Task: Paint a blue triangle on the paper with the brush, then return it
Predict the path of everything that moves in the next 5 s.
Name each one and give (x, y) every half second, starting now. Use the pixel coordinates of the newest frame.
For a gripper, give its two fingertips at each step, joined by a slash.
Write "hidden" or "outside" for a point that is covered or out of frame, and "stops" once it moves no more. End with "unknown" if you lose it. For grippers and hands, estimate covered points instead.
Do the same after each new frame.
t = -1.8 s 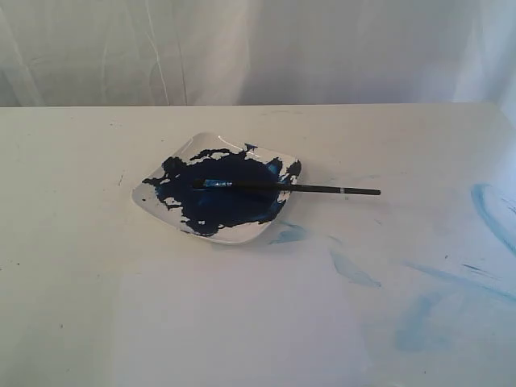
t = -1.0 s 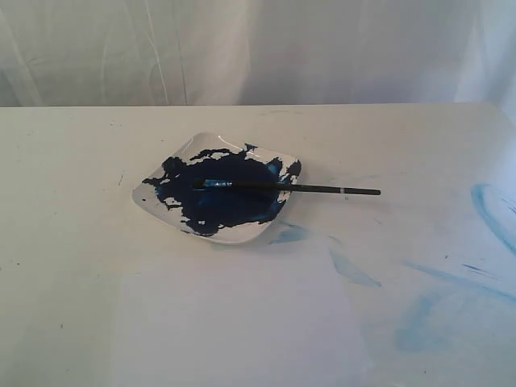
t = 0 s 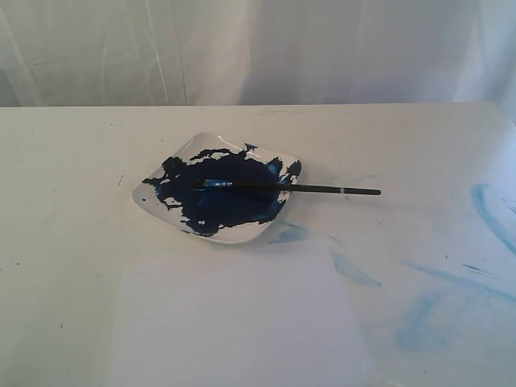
robot's left gripper: outside outside outside outside outside (34, 133)/(36, 133) (145, 239)/(146, 239) (174, 294)/(175, 294) (173, 293)/(174, 293) (165, 285)/(167, 286) (176, 267)/(178, 268)
robot's right gripper: outside outside outside outside outside outside outside outside outside outside (455, 184)/(455, 184)

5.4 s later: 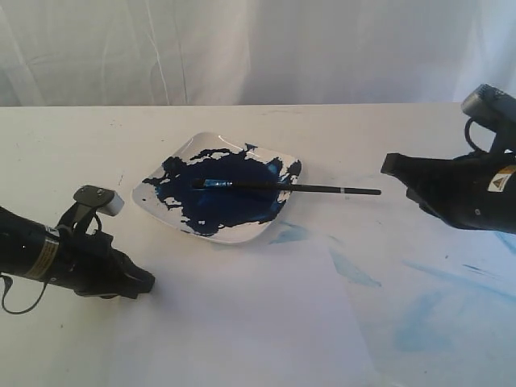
black paintbrush: (286, 188) (286, 188) (286, 188) (286, 188) (286, 188) (286, 188) (286, 187) (286, 185) (286, 183) (287, 173) (287, 163)
robot's right gripper: (413, 190)/(414, 191) (386, 163)/(415, 182) (352, 161)/(369, 189) (332, 164)/(340, 194) (326, 166)/(332, 195) (313, 172)/(319, 200) (315, 170)/(319, 199) (319, 172)/(320, 189) (322, 172)/(322, 188) (322, 174)/(322, 187) (320, 173)/(321, 181)

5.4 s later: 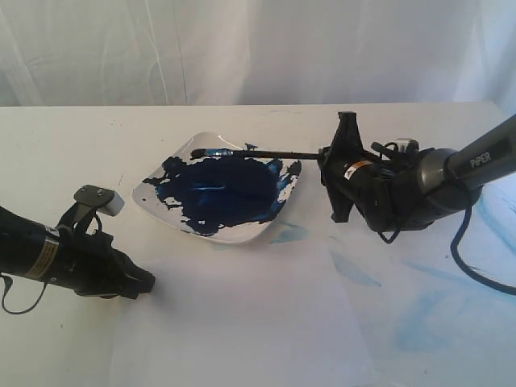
black paintbrush: (288, 156) (292, 73) (277, 68) (264, 92) (255, 84) (254, 82) (240, 89) (218, 104) (215, 161) (217, 180) (224, 179)
robot's right gripper: (321, 149)/(321, 157) (332, 54)/(332, 61) (327, 25)/(332, 31) (261, 55)/(269, 54) (255, 70)/(262, 69) (253, 56)/(261, 54) (238, 44)/(246, 42) (205, 94)/(210, 88) (206, 134)/(210, 129) (210, 143)/(215, 139) (213, 143)/(218, 139)

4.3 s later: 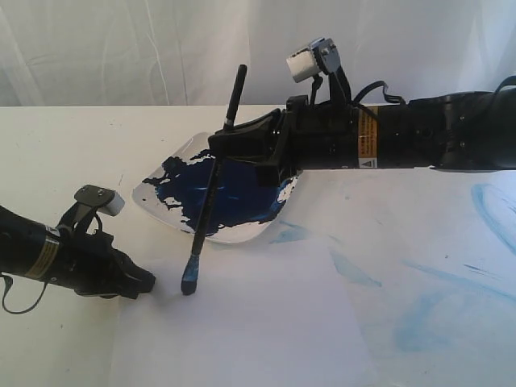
black paintbrush: (215, 180) (219, 181) (230, 176) (243, 167) (260, 158) (266, 150) (252, 148) (228, 160) (216, 171) stops
robot's right gripper: (208, 143)/(213, 139) (213, 143)/(218, 139) (220, 139)/(225, 134) (232, 143)/(237, 138) (249, 136)/(255, 130) (259, 125)/(265, 119) (238, 125)/(244, 119) (198, 131)/(208, 126) (204, 144)/(215, 142) stops

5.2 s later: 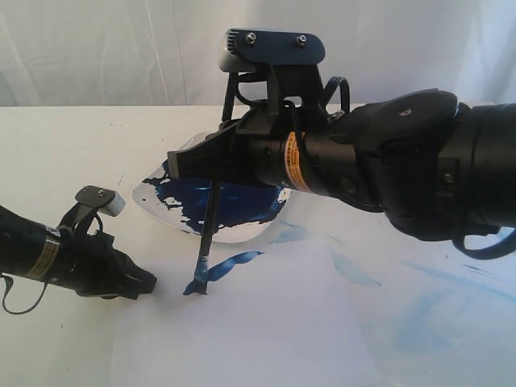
black paintbrush: (217, 173) (217, 169) (217, 169) (216, 173) (219, 179) (229, 184) (240, 184) (252, 185) (271, 184) (321, 176) (301, 133)
robot's right gripper: (206, 144)/(217, 142) (208, 138)/(219, 136) (207, 141)/(218, 140) (206, 146)/(216, 144) (206, 148)/(217, 146) (221, 154)/(232, 153) (238, 164)/(249, 162) (244, 162)/(255, 160) (259, 171)/(270, 169) (325, 163)/(337, 161) (282, 119)/(294, 115)

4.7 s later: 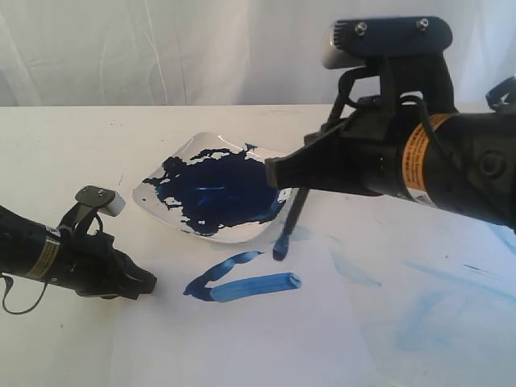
black paintbrush: (318, 152) (295, 129) (293, 139) (290, 149) (289, 145) (289, 150) (291, 150) (301, 161) (310, 170) (318, 177) (327, 185)
robot's right gripper: (307, 143)/(319, 140) (278, 125)/(290, 121) (264, 149)/(274, 144) (261, 158)/(271, 153) (274, 138)/(285, 134) (275, 140)/(286, 138) (278, 140)/(289, 138) (281, 154)/(292, 152) (300, 166)/(311, 165) (308, 175)/(320, 174) (313, 184)/(324, 183)

